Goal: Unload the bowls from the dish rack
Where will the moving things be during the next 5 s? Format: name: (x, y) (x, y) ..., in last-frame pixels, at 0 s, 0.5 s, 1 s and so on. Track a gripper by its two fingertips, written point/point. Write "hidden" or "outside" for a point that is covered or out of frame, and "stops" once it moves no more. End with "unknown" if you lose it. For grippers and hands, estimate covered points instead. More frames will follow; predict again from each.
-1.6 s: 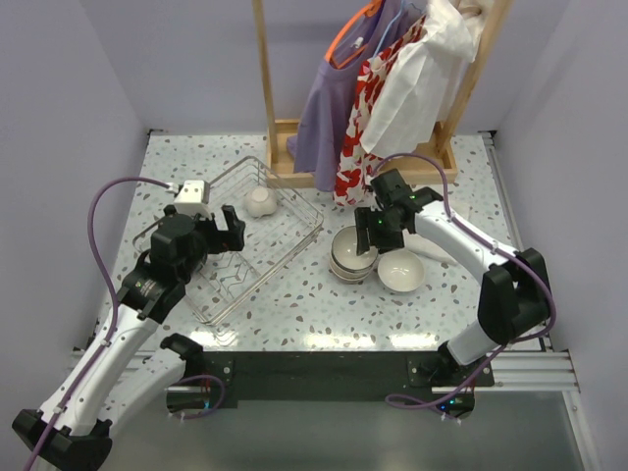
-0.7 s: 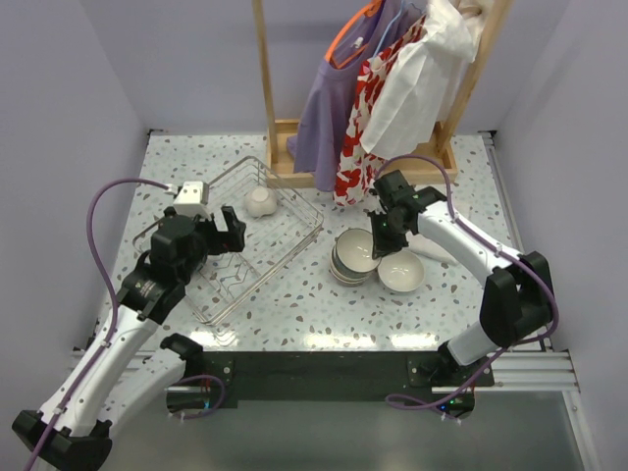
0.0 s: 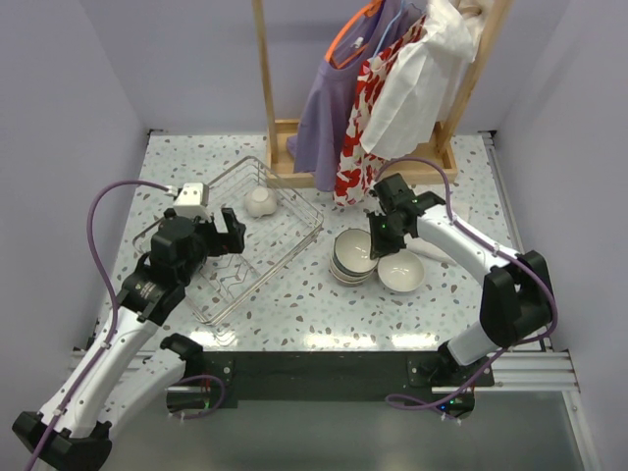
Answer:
robot's left gripper: (207, 225)/(243, 225) (208, 227)/(244, 227) (188, 228)/(226, 223) (172, 238)/(209, 230) (176, 228)/(209, 223) (170, 234)/(203, 231) (171, 238)/(203, 236) (170, 237)/(202, 238) (169, 238)/(197, 240) (163, 245)/(193, 242) (163, 252)/(191, 244)
robot's right gripper: (372, 256)/(375, 256) (364, 252)/(385, 251) (366, 239)/(399, 236) (367, 239)/(400, 233) (366, 244)/(398, 235) stops

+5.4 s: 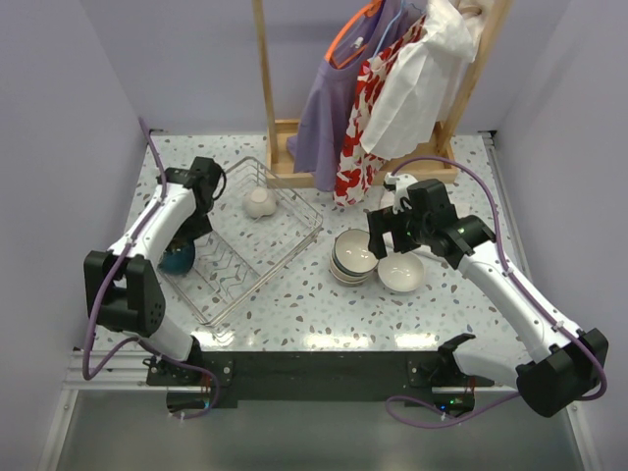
blue bowl with tan interior: (177, 256) (175, 235) (195, 209) (227, 205) (244, 199) (258, 203) (272, 211) (283, 218) (348, 219) (396, 235) (405, 254)
robot's left gripper: (159, 247)/(188, 239) (155, 227)/(185, 217) (175, 207)/(205, 192) (212, 206)/(238, 192) (229, 202)/(252, 188) (240, 210)/(262, 197) (247, 207)/(269, 196) (233, 207)/(261, 197) (213, 200)/(248, 198) (216, 215)/(251, 214) (218, 218)/(252, 217)
robot's right gripper: (370, 247)/(401, 235) (364, 248)/(394, 236) (334, 235)/(360, 228) (292, 224)/(315, 228) (269, 222)/(289, 232) (263, 213)/(281, 225) (269, 217)/(271, 219) (292, 227)/(294, 228) (362, 225)/(365, 225) (420, 237)/(424, 237) (424, 267)/(428, 268)

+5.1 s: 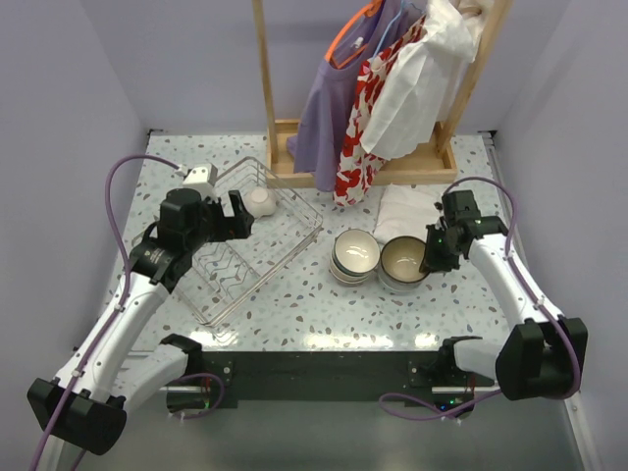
robot's left gripper: (218, 219)/(252, 217) (220, 222)/(254, 221) (222, 224)/(255, 222) (223, 226)/(256, 224) (224, 226)/(257, 223) (229, 227)/(260, 218) (238, 219)/(260, 201) (242, 210)/(260, 188) (243, 211)/(258, 188) (247, 208)/(258, 191) (245, 202)/(253, 190)
robot's right gripper: (422, 269)/(426, 270) (420, 272)/(424, 273) (416, 269)/(426, 271) (420, 266)/(428, 267) (422, 271)/(426, 272) (419, 245)/(447, 250) (413, 241)/(448, 246) stops

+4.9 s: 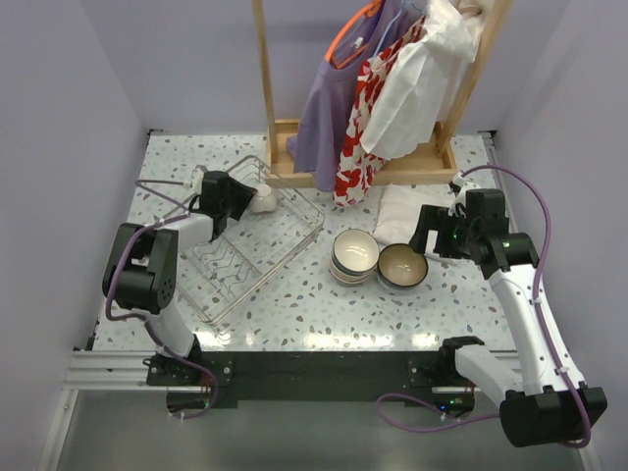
small scalloped patterned bowl: (261, 198) (251, 202) hidden hidden hidden hidden (293, 235) (293, 237) (289, 236) (275, 230) (286, 220)
robot's left gripper: (247, 203)/(254, 191) (235, 204)/(245, 193) (222, 187)/(238, 184) (247, 193)/(264, 201) (270, 218)/(283, 232) (281, 223)/(292, 239) (285, 228)/(295, 244) (283, 232)/(292, 248) (277, 229)/(288, 245) (262, 225)/(277, 235) (273, 210)/(290, 216)
robot's right gripper: (411, 243)/(445, 247) (409, 243)/(443, 247) (402, 229)/(435, 232) (360, 224)/(391, 226) (323, 204)/(352, 210) (297, 203)/(326, 210) (290, 226)/(308, 228) (296, 232)/(303, 232) (294, 225)/(305, 225) (323, 202)/(342, 201) (337, 223)/(360, 213)

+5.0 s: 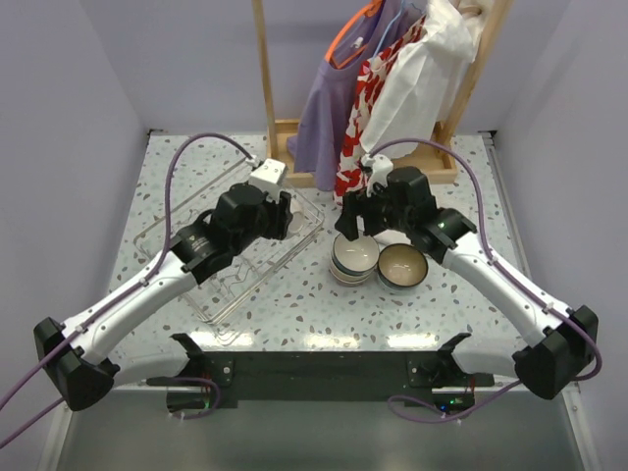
small scalloped patterned bowl: (287, 219) (289, 224) (289, 223) (289, 221) (288, 223) (283, 227) (293, 213) (336, 204) (406, 226) (446, 255) (441, 278)
robot's left gripper: (274, 209)/(291, 215) (275, 214)/(293, 210) (273, 222)/(288, 211) (272, 220)/(285, 207) (273, 221)/(286, 208) (278, 212)/(281, 208) (227, 181)/(257, 164) (184, 199)/(225, 191) (194, 219)/(233, 219) (203, 220)/(241, 222) (196, 222)/(234, 225)
robot's right gripper: (336, 226)/(360, 214) (307, 249)/(332, 219) (290, 249)/(315, 220) (285, 235)/(307, 217) (298, 221)/(300, 219) (299, 221)/(300, 220) (309, 213)/(310, 212) (359, 194)/(361, 194) (427, 230)/(428, 230) (463, 268)/(464, 269) (448, 291)/(449, 292)

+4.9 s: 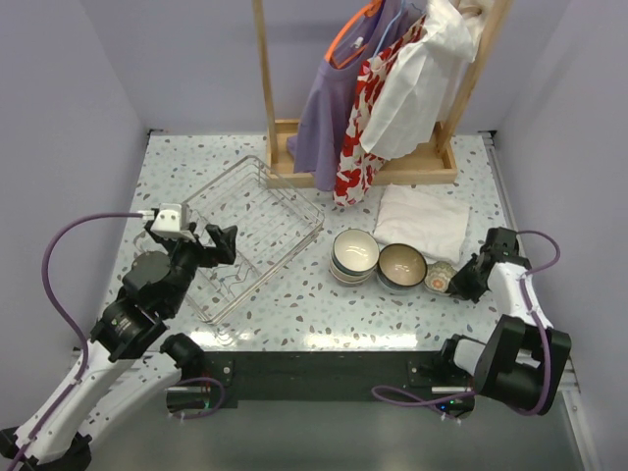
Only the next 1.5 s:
robot's left gripper: (197, 222)/(235, 225) (193, 223)/(232, 226) (170, 215)/(213, 217) (121, 225)/(169, 218)
robot's right gripper: (448, 292)/(449, 293) (447, 278)/(467, 301) (479, 220)/(512, 245) (500, 220)/(540, 244)

